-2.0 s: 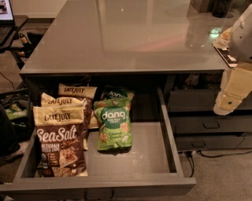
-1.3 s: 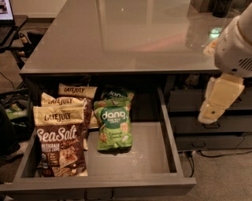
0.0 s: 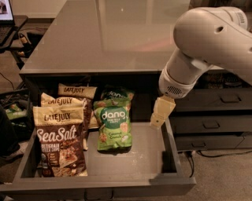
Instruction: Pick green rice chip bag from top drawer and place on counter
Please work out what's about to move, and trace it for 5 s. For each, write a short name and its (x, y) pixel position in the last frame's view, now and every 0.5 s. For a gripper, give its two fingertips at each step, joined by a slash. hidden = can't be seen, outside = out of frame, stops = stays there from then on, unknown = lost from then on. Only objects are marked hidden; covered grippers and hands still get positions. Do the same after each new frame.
robot gripper: (155, 127)/(154, 119) (146, 129)/(145, 120) (138, 129)/(138, 120) (131, 128)/(132, 119) (124, 127)/(126, 118) (123, 126)/(125, 116) (120, 124)/(123, 114) (119, 122)/(121, 112) (117, 122)/(120, 112) (118, 120)/(120, 113) (119, 117)/(120, 115)

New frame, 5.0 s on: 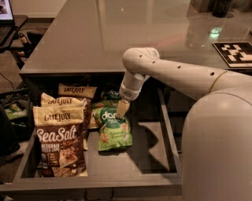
green rice chip bag: (113, 127) (116, 127) (120, 126) (123, 126) (126, 125) (129, 124) (128, 113) (127, 97) (128, 92) (124, 81) (121, 60)
robot gripper: (119, 117)/(120, 115) (122, 116)/(123, 113) (125, 114)/(126, 112) (129, 113)/(130, 111) (134, 113)/(135, 111) (137, 113)/(137, 110) (136, 102)/(137, 100) (137, 87)/(137, 84) (137, 81)/(138, 79) (134, 70)/(135, 68) (131, 47)/(133, 45)

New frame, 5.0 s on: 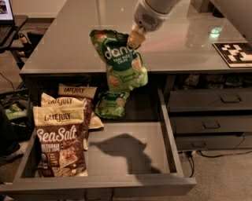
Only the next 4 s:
green rice chip bag: (121, 60) (114, 53) (112, 51) (111, 47) (109, 44) (111, 40) (110, 42) (109, 43) (108, 44)
robot gripper: (131, 47)/(133, 45) (124, 38)/(126, 36) (122, 37)/(124, 35) (119, 32)/(121, 30) (116, 27)/(119, 26) (118, 24)/(120, 23) (116, 26)/(119, 25) (114, 27)/(117, 26) (113, 29)/(115, 27)

